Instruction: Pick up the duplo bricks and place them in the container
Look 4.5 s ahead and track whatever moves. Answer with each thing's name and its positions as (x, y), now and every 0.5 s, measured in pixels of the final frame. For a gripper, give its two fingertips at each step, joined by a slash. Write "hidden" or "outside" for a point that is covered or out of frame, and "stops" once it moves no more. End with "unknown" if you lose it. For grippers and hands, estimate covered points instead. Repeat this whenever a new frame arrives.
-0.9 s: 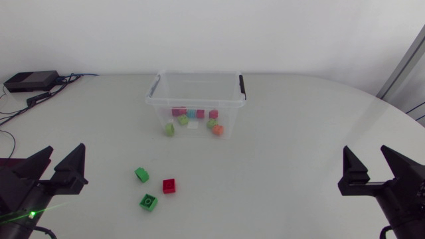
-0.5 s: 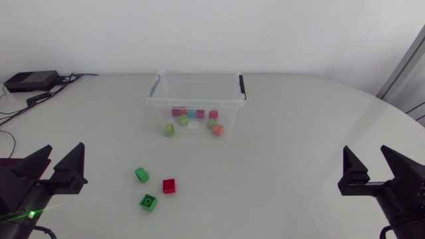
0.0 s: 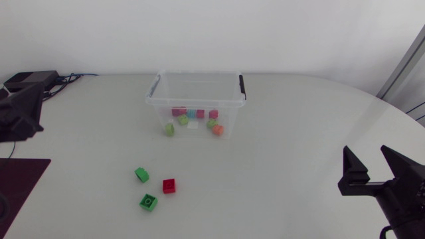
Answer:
green duplo brick: (141, 175) (141, 175) (141, 175) (141, 175) (141, 175) (142, 175) (146, 137) (150, 100) (176, 118) (181, 125)
robot's left gripper: (11, 93)/(50, 88) (70, 116)/(103, 114) (99, 135)/(119, 153) (132, 159)/(144, 179) (137, 164)/(148, 182) (137, 173)/(145, 183) (140, 170)/(145, 178) (149, 105)/(157, 112) (172, 79)/(181, 84) (155, 63)/(172, 74)

